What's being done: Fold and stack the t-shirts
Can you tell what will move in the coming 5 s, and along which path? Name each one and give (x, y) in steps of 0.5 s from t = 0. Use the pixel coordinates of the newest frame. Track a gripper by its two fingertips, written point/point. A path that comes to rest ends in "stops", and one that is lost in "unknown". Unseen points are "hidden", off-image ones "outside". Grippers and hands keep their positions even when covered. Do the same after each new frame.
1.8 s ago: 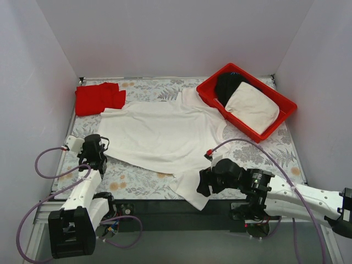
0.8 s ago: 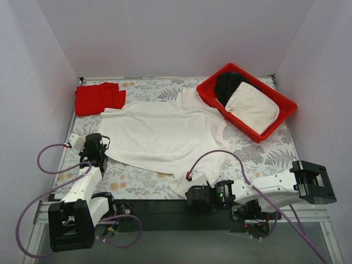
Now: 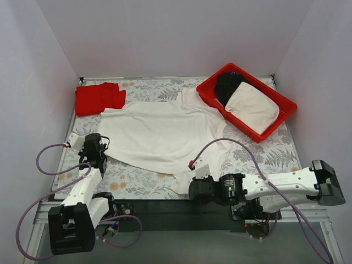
white t-shirt: (169, 139) (169, 139) (168, 140) (168, 141) (168, 142) (166, 136) (167, 133) stops
robot's left gripper: (95, 146)/(96, 144) (96, 142)/(97, 141) (99, 146)/(100, 145) (99, 149)/(100, 147) (100, 149)/(100, 148) (103, 144)/(104, 143) (103, 138)/(104, 136) (99, 138)/(100, 137) (101, 135)/(102, 134) (100, 131)/(102, 129) (92, 136)/(104, 123)
robot's right gripper: (198, 193)/(200, 192) (199, 181)/(201, 180) (204, 184)/(206, 183) (206, 187)/(207, 186) (207, 192)/(208, 191) (206, 163)/(208, 162) (208, 137)/(209, 136) (209, 132)/(211, 132) (210, 133)/(212, 132) (214, 129)/(216, 129) (210, 126)/(218, 124)

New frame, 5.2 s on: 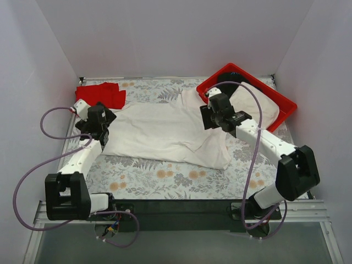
robot's left gripper: (94, 128)/(108, 114) (132, 134)/(148, 126) (138, 144)/(155, 137) (138, 146)/(154, 139) stops
robot's right gripper: (204, 123)/(214, 120) (190, 147)/(197, 143) (192, 149)/(196, 147) (193, 149)/(195, 147) (191, 151)/(197, 148) (193, 150)/(195, 149) (195, 149)/(196, 148) (187, 128)/(189, 127) (186, 128)/(192, 125) (191, 152)/(199, 147) (192, 150)/(196, 147)

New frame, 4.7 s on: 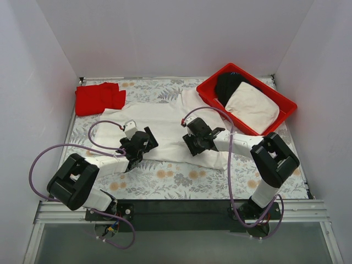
robot's right gripper: (191, 152)/(198, 148) (193, 149)/(195, 147) (193, 147)/(195, 146) (193, 146)/(194, 145) (187, 133)/(188, 132) (190, 128)/(200, 123) (211, 152)/(223, 149) (218, 160)/(226, 158) (223, 161)/(225, 161) (226, 158)/(233, 157) (213, 144)/(224, 142)

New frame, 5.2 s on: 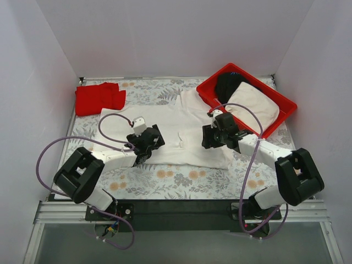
white t-shirt: (165, 134) (164, 137) (164, 140) (164, 144) (164, 145) (163, 146) (162, 149) (162, 151) stops
robot's left gripper: (141, 144)/(159, 137) (139, 148)/(156, 140) (137, 154)/(153, 144) (135, 157)/(152, 147) (140, 149)/(157, 141) (139, 152)/(156, 143) (138, 158)/(154, 148) (134, 151)/(151, 141) (99, 123)/(112, 109) (96, 123)/(106, 112) (97, 121)/(104, 114)
robot's right gripper: (202, 144)/(211, 142) (199, 146)/(206, 144) (198, 156)/(206, 155) (201, 159)/(211, 157) (199, 149)/(208, 147) (200, 149)/(209, 147) (200, 150)/(209, 148) (204, 157)/(213, 155) (207, 150)/(217, 147) (205, 153)/(215, 149) (205, 154)/(214, 151)

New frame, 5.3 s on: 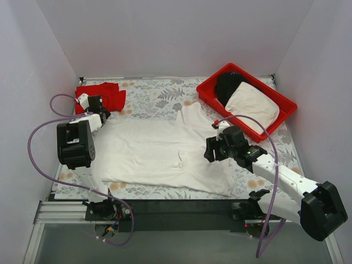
robot's left gripper: (98, 121)/(104, 115) (101, 119)/(102, 118) (100, 123)/(101, 121) (98, 123)/(99, 122) (98, 123)/(99, 122) (98, 124)/(100, 122) (98, 124)/(100, 123) (97, 124)/(98, 123) (90, 128)/(91, 127) stops
robot's right gripper: (204, 155)/(214, 151) (204, 155)/(214, 152) (201, 138)/(211, 135) (193, 109)/(203, 107) (196, 104)/(203, 103) (195, 103)/(201, 102) (195, 106)/(201, 105) (193, 107)/(199, 105) (194, 109)/(201, 108) (192, 104)/(200, 103) (192, 106)/(198, 105)

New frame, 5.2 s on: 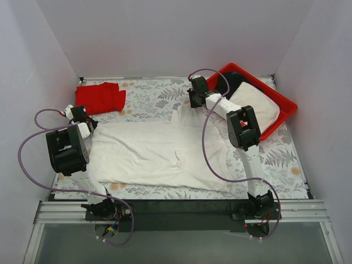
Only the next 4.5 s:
white t-shirt: (161, 152) (161, 153) (160, 154) (160, 157) (161, 161) (162, 164) (163, 165) (163, 165) (163, 165) (164, 160)
robot's left gripper: (92, 127)/(93, 125) (97, 120)/(98, 119) (96, 119)/(96, 118) (92, 124)/(93, 123) (89, 133)/(90, 131) (83, 143)/(84, 142) (76, 160)/(81, 143) (82, 152)/(88, 136) (104, 141)/(115, 129) (116, 138)/(127, 128)
robot's right gripper: (193, 105)/(195, 105) (199, 107)/(200, 106) (203, 115)/(205, 115) (211, 122)/(213, 122) (216, 140)/(218, 139) (217, 151)/(219, 150) (219, 156)/(222, 155) (214, 155)/(223, 152) (201, 155)/(209, 152) (202, 145)/(210, 144)

